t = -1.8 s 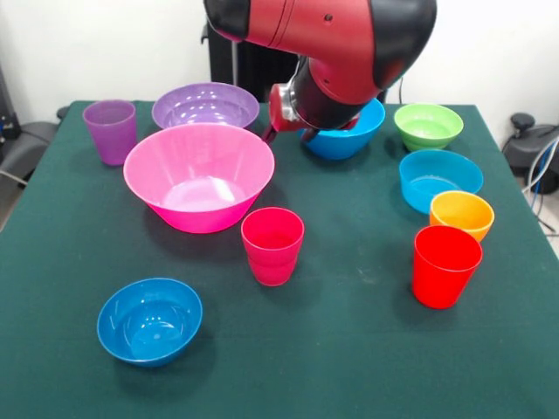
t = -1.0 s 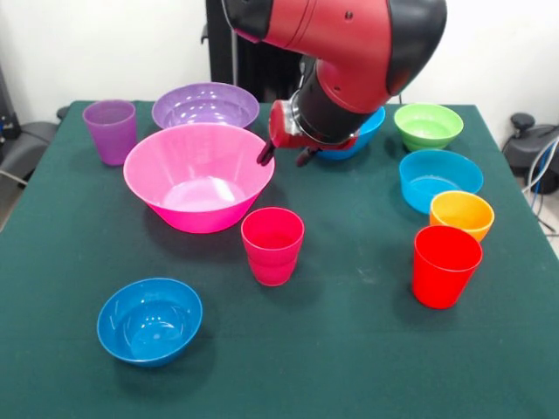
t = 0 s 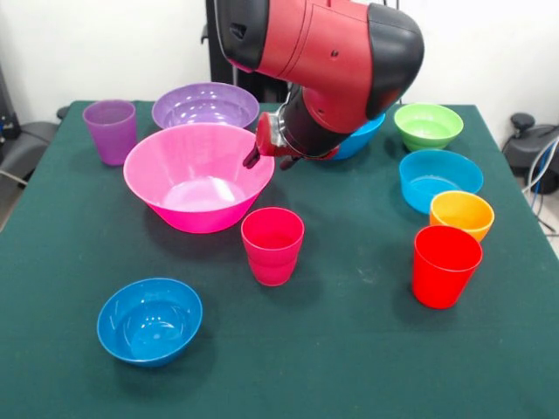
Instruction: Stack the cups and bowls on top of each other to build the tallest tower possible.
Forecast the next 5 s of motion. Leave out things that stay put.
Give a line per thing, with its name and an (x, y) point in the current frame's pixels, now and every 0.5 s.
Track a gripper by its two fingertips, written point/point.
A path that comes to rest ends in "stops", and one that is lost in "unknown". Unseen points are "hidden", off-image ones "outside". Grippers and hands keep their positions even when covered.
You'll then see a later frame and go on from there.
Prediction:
large pink bowl: (199, 176) (199, 176) (199, 176) (199, 176) (199, 176) (199, 176) (199, 176) (199, 177) (199, 183) (200, 195) (192, 206)
ridged pink cup: (273, 245) (273, 245) (273, 245) (273, 245) (273, 245) (273, 245) (273, 245) (273, 245) (274, 246) (281, 252) (288, 258)
gripper: (283, 167)/(257, 166) (280, 168)/(254, 166) (280, 168)/(254, 167) (280, 177)/(254, 176) (279, 179)/(254, 178) (279, 180)/(255, 179) (267, 179)/(267, 179) (266, 178)/(266, 178) (266, 175)/(266, 175) (268, 182)/(268, 182) (258, 185)/(258, 185)

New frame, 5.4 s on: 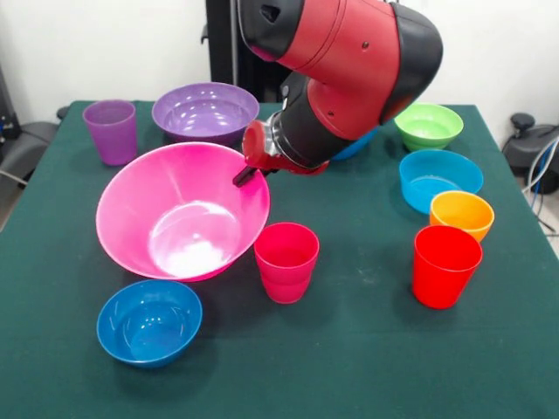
large pink bowl: (183, 211) (182, 206) (187, 189) (195, 144) (200, 85) (188, 93) (172, 134) (161, 164) (140, 179) (105, 194) (116, 214)
gripper: (248, 185)/(248, 185) (246, 181)/(246, 181) (250, 164)/(250, 164) (261, 116)/(261, 116) (270, 67)/(270, 67) (262, 65)/(262, 65) (245, 112)/(245, 112) (238, 143)/(238, 143) (216, 150)/(216, 150) (189, 166)/(189, 166) (198, 186)/(198, 186)

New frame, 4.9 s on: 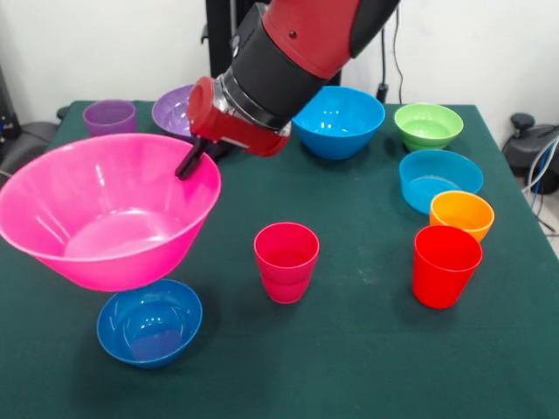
large pink bowl: (109, 209) (133, 226) (145, 241) (139, 254) (129, 275) (135, 296) (155, 290) (151, 276) (135, 268) (128, 265) (126, 264)
gripper: (192, 179)/(192, 179) (215, 196)/(215, 196) (226, 206)/(226, 206) (226, 214)/(226, 214) (220, 228)/(220, 228) (220, 253)/(220, 253) (230, 249)/(230, 249) (225, 235)/(225, 235) (209, 225)/(209, 225) (205, 224)/(205, 224) (203, 222)/(203, 222)

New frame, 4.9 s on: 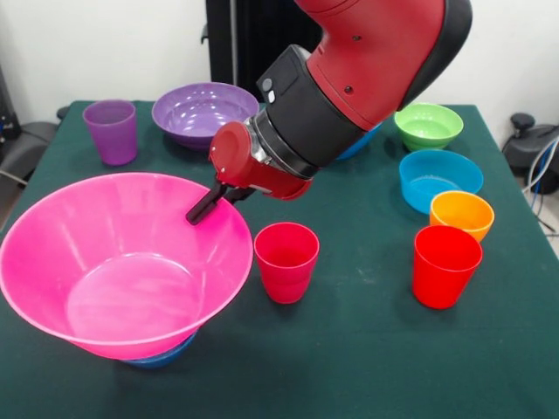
large pink bowl: (126, 264) (124, 264) (122, 264) (122, 261) (125, 256) (129, 253) (137, 255) (142, 258) (141, 258) (132, 259) (113, 261)
gripper: (203, 223)/(203, 223) (203, 222)/(203, 222) (199, 222)/(199, 222) (199, 221)/(199, 221) (199, 217)/(199, 217) (201, 214)/(201, 214) (206, 215)/(206, 215) (212, 218)/(212, 218) (212, 218)/(212, 218) (205, 219)/(205, 219) (185, 223)/(185, 223)

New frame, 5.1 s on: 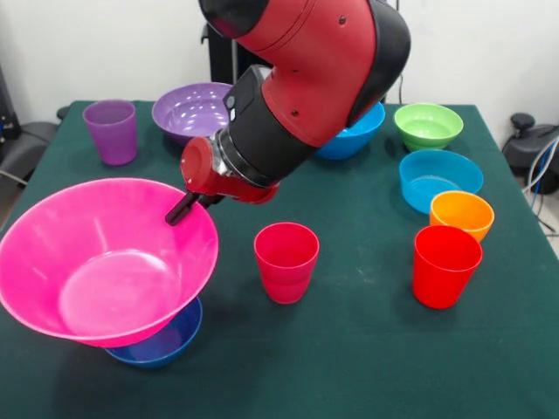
large pink bowl: (107, 262) (117, 275) (115, 276) (115, 277) (116, 278) (117, 279) (118, 280) (119, 280) (120, 281) (122, 282) (124, 283)
gripper: (182, 223)/(182, 223) (190, 235)/(190, 235) (194, 240)/(194, 240) (194, 242)/(194, 242) (194, 242)/(194, 242) (195, 242)/(195, 242) (195, 242)/(195, 242) (196, 242)/(196, 242) (196, 243)/(196, 243) (198, 243)/(198, 243) (200, 244)/(200, 244)

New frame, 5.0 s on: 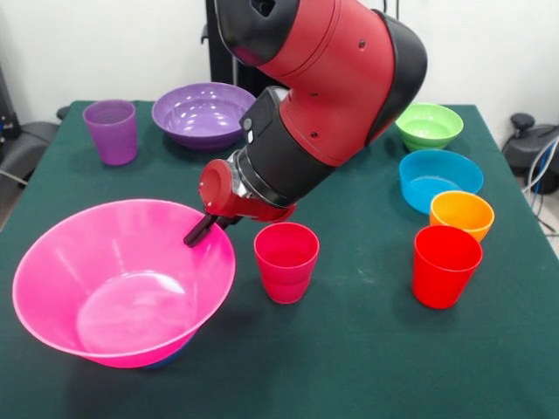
large pink bowl: (124, 283) (128, 285) (135, 287) (136, 286) (141, 284) (147, 284) (147, 284) (147, 285) (141, 285) (139, 288) (136, 295)
gripper: (200, 244)/(200, 244) (204, 245)/(204, 245) (209, 245)/(209, 245) (209, 244)/(209, 244) (212, 243)/(212, 243) (217, 241)/(217, 241) (217, 241)/(217, 241) (217, 241)/(217, 241) (211, 240)/(211, 240) (207, 242)/(207, 242) (207, 248)/(207, 248)

